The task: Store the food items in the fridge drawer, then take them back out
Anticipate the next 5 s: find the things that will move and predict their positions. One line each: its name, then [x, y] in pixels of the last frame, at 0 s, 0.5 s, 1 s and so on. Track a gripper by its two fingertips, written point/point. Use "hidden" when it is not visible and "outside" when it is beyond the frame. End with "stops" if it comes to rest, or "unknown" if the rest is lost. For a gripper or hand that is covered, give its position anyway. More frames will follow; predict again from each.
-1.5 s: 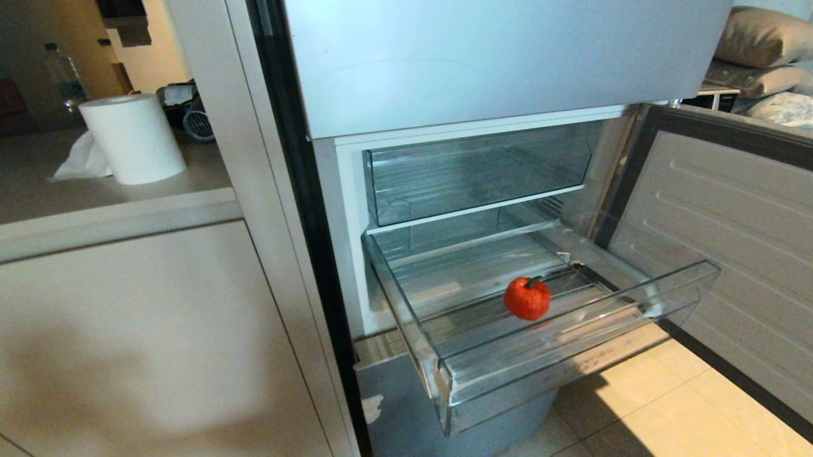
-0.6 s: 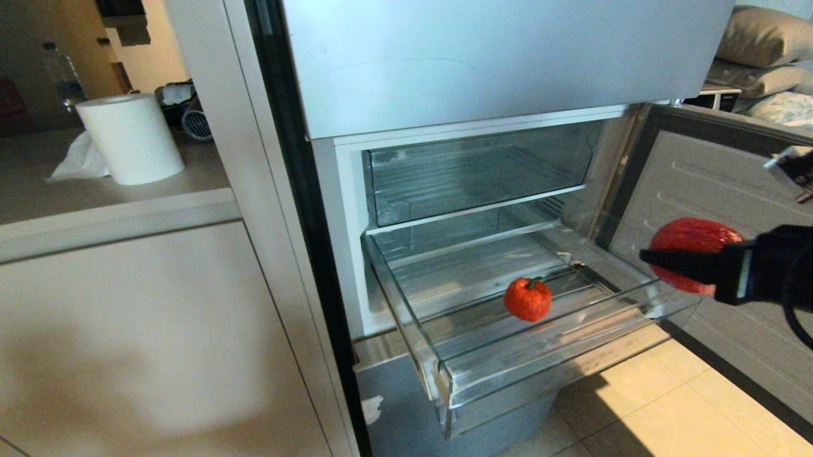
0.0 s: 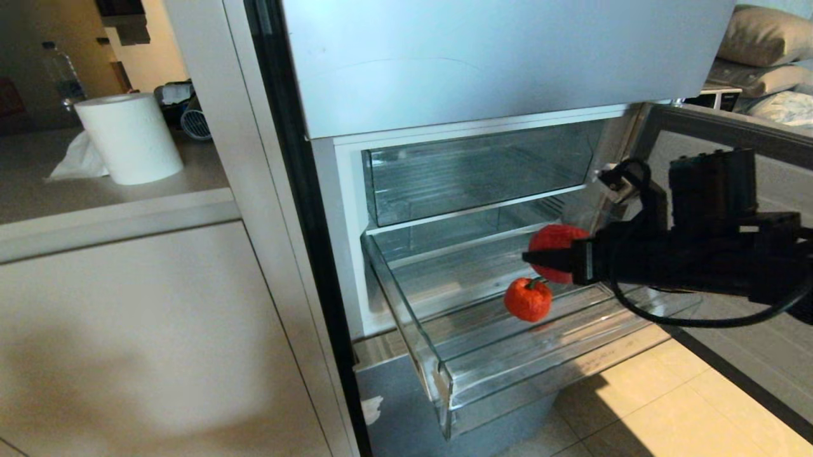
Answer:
red apple: [560, 253] [497, 270] [434, 288] [427, 293] [429, 298] [423, 288] [404, 259] [390, 241] stops
orange-red bell pepper: [527, 298] [530, 298] [532, 297] [532, 297] [532, 297] [519, 285] [485, 252] [467, 233] stops
clear plastic fridge drawer: [518, 308] [518, 308] [518, 308] [518, 308] [518, 308] [506, 294] [480, 260] [475, 243] [473, 242] stops
robot's right gripper: [524, 252]/[553, 246] [481, 259]/[513, 252] [476, 250]/[515, 243] [560, 249]/[575, 245] [634, 370]/[635, 369] [566, 351]/[567, 351] [508, 249]/[509, 249] [508, 272]/[509, 272] [475, 259]/[476, 259] [463, 254]/[464, 254] [506, 258]/[507, 258]

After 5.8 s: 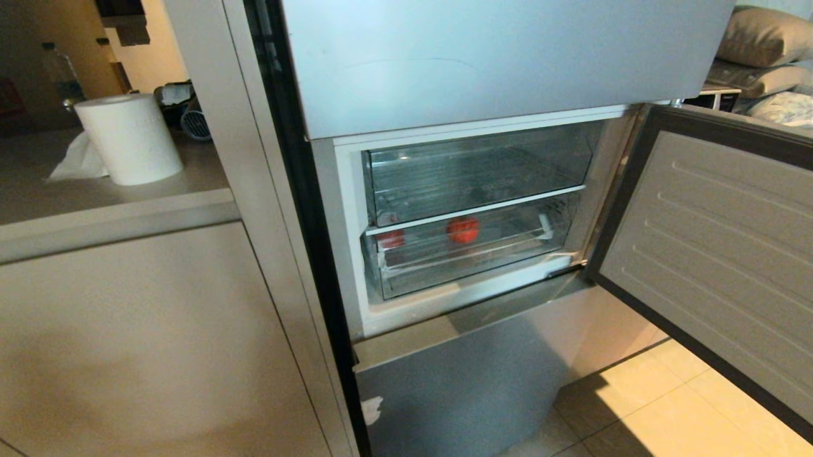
red apple: [389, 236] [389, 236] [390, 228] [395, 211] stops
orange-red bell pepper: [462, 230] [462, 229] [461, 223] [459, 207] stops
clear plastic fridge drawer: [470, 239] [470, 238] [469, 232] [465, 211] stops
silver fridge door: [747, 260] [746, 260] [741, 254] [724, 234] [719, 229] stops

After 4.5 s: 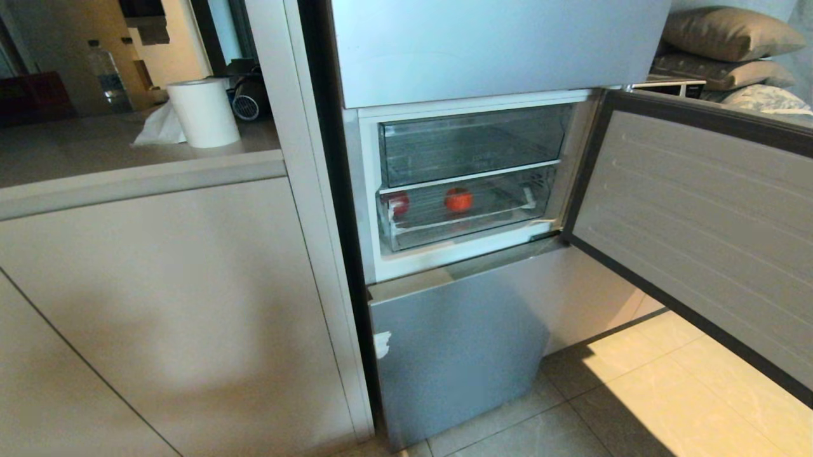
silver fridge door: [716, 227] [716, 230] [714, 241] [709, 253] [702, 259] [661, 263] [571, 241] [493, 202] [486, 196] stops
robot's right gripper: outside outside outside outside outside [771, 219]/[772, 220] [587, 207]/[588, 207] [493, 184]/[494, 184] [537, 205]/[538, 205] [743, 300]/[745, 300] outside

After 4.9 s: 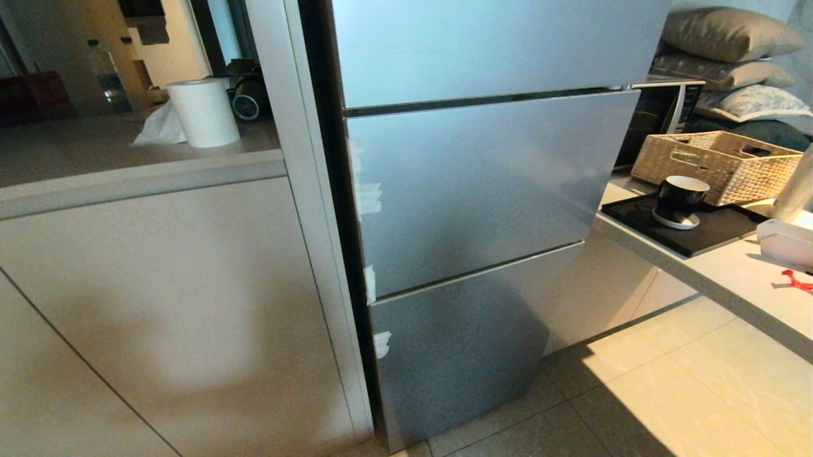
robot's left gripper: outside outside outside outside outside outside outside outside [30, 373]/[33, 373] [189, 190]/[190, 188] [299, 161]/[300, 160]

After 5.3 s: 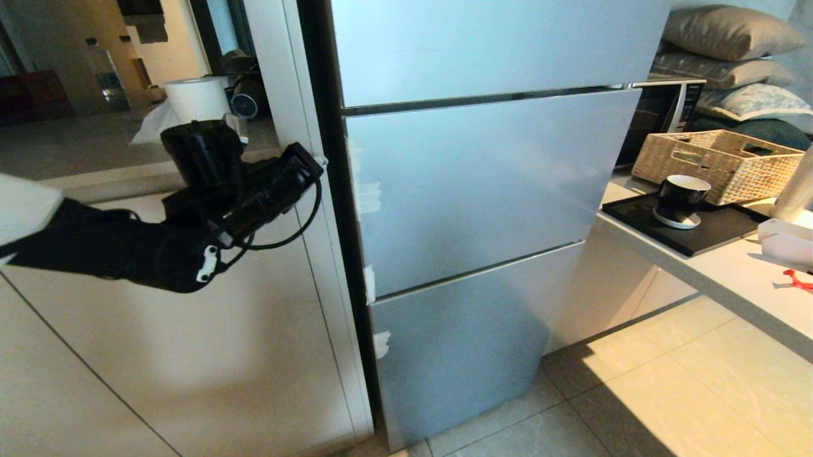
silver fridge door: [484, 194] [484, 194] [484, 194] [486, 195] [488, 195] [492, 200] [505, 212] [548, 237] [633, 260] [698, 258] [714, 241]
robot's left gripper: [317, 154]/[318, 153] [336, 151]/[337, 150] [351, 155]/[352, 154] [362, 161]/[363, 160] [370, 170]/[372, 169] [379, 178]/[380, 177] [401, 195]/[402, 194] [419, 228]/[421, 227] [381, 218]/[383, 217] [186, 199]/[189, 200] outside

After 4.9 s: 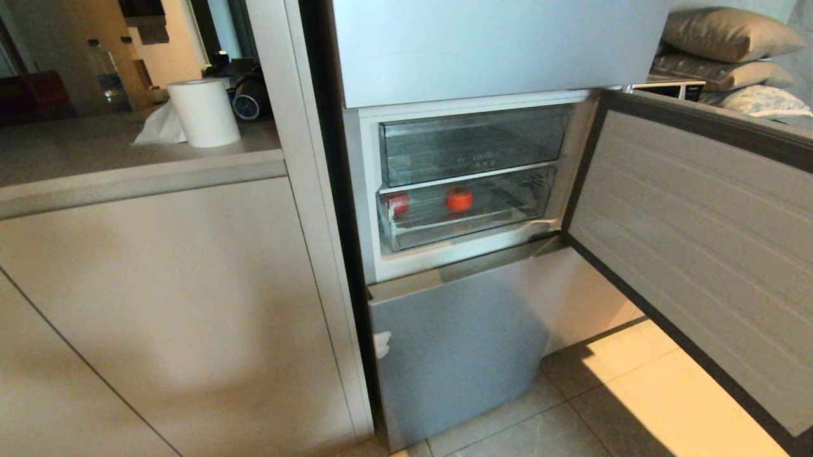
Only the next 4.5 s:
red apple: [396, 204] [396, 204] [396, 204] [396, 204] [405, 204] [462, 205] [543, 210] [555, 211] [563, 212] [563, 212]
orange-red bell pepper: [459, 201] [459, 201] [459, 201] [459, 201] [467, 201] [527, 209] [615, 221] [629, 223] [638, 225] [638, 225]
clear plastic fridge drawer: [465, 204] [465, 204] [465, 204] [465, 204] [475, 205] [543, 213] [639, 228] [654, 232] [663, 234] [663, 234]
silver fridge door: [714, 242] [716, 229] [716, 226] [716, 226] [731, 230] [782, 261] [812, 313] [812, 322] stops
robot's right gripper: outside outside outside outside outside outside outside outside [811, 359]/outside [620, 268]/[661, 267]

